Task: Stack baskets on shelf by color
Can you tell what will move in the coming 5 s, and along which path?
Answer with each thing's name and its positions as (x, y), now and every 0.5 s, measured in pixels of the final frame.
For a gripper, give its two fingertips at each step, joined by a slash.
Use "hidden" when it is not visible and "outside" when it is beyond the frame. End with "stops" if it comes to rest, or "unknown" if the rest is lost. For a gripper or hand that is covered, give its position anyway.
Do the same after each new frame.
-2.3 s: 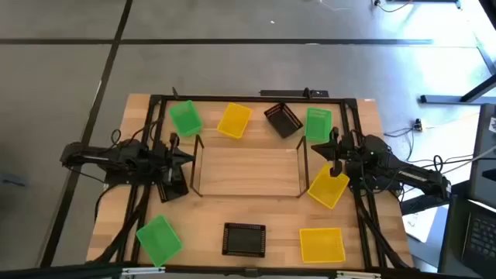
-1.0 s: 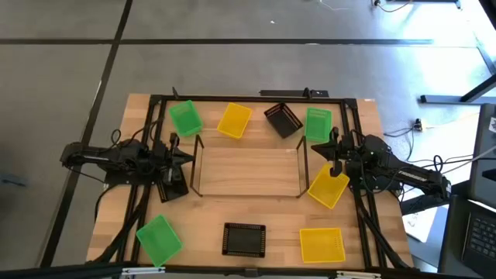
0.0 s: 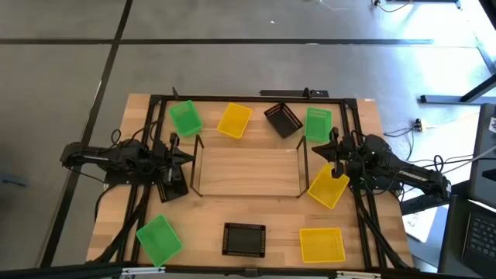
robot's left gripper: (195, 159)/(195, 159) (195, 159)/(195, 159) (183, 138)/(183, 138) (189, 128)/(189, 128) (191, 128)/(191, 128) stops
robot's right gripper: (312, 148)/(312, 148) (330, 123)/(330, 123) (326, 120)/(326, 120) (332, 120)/(332, 120) (333, 127)/(335, 126) (332, 122)/(338, 121) (328, 122)/(334, 121) (329, 121)/(334, 120) (327, 125)/(333, 124) (328, 123)/(328, 123) (330, 119)/(330, 119)

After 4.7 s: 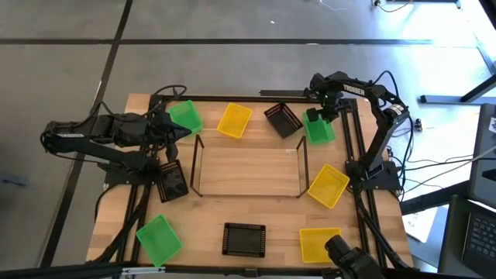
green plastic basket: (319, 128) (322, 123) (324, 102) (312, 89) (287, 101) (273, 126) (273, 150) (273, 165) (274, 173) stops
robot's right gripper: (328, 123)/(328, 122) (332, 115)/(332, 115) (336, 94)/(336, 94) (322, 76)/(322, 76) (287, 84)/(287, 84) (267, 118)/(267, 118) (265, 148)/(265, 148) (264, 164)/(264, 164) (263, 167)/(263, 167) (262, 164)/(262, 164) (259, 164)/(257, 163)

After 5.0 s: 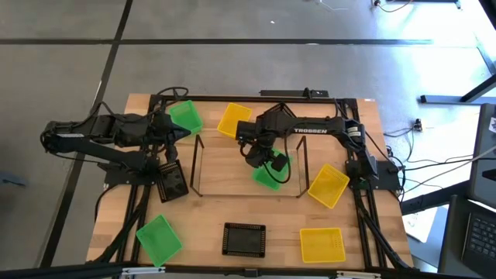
green plastic basket: (271, 170) (272, 169) (273, 169) (275, 170) (282, 168) stops
robot's left gripper: (192, 132)/(192, 132) (192, 132)/(192, 132) (192, 132)/(192, 132) (191, 133)/(191, 133) (191, 133)/(191, 133) (191, 132)/(191, 132) (191, 132)/(191, 132) (191, 132)/(191, 132) (187, 120)/(187, 120) (174, 111)/(174, 111) (168, 135)/(168, 135)
robot's right gripper: (259, 164)/(257, 163) (251, 162)/(251, 162) (243, 164)/(243, 164) (251, 174)/(251, 174) (264, 173)/(264, 173) (254, 160)/(254, 160) (247, 129)/(247, 129) (274, 97)/(274, 97) (295, 86)/(295, 86) (304, 75)/(304, 75) (304, 81)/(304, 81)

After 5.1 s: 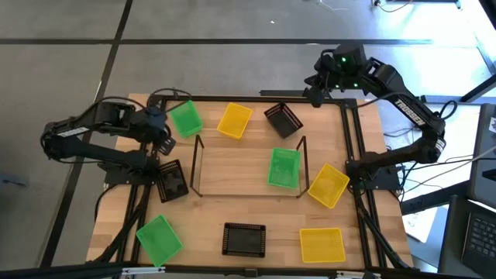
robot's left gripper: (169, 138)/(169, 138) (166, 142)/(166, 142) (168, 143)/(168, 143) (167, 143)/(169, 143) (160, 148)/(163, 150) (168, 158)/(171, 160) (167, 163)/(170, 164) (172, 161)/(175, 164) stops

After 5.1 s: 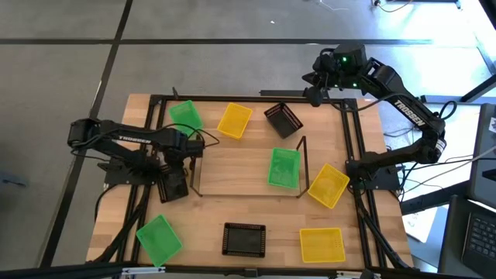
black plastic basket: (172, 182) (175, 184) (173, 176) (174, 162) (176, 146) (173, 131) (171, 106) (210, 113) (235, 133) (241, 154) (242, 166)
robot's left gripper: (175, 163)/(176, 165) (174, 164)/(174, 164) (167, 155)/(167, 155) (174, 143)/(174, 143) (175, 126)/(175, 127) (169, 113)/(169, 113) (168, 90)/(168, 90) (207, 83)/(207, 83) (240, 117)/(240, 117) (245, 140)/(245, 140) (248, 145)/(248, 145)

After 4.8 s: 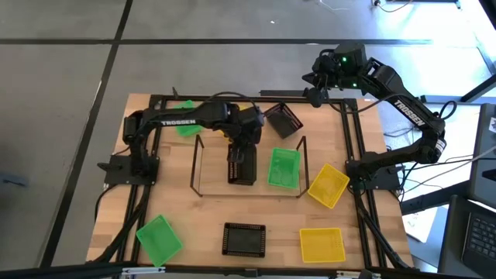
robot's left gripper: (248, 145)/(248, 145) (249, 148)/(249, 148) (250, 144)/(250, 147) (251, 139)/(251, 143) (222, 151)/(223, 151) (212, 170)/(212, 170) (219, 165)/(219, 165) (227, 159)/(227, 159) (233, 153)/(233, 153) (223, 129)/(223, 129) (223, 115)/(223, 115)
robot's right gripper: (302, 78)/(302, 78) (302, 78)/(302, 78) (302, 78)/(302, 78) (302, 78)/(302, 78) (302, 78)/(302, 78) (302, 78)/(303, 78) (302, 78)/(302, 78) (302, 78)/(302, 78) (303, 78)/(303, 78) (318, 88)/(318, 88) (322, 110)/(322, 110)

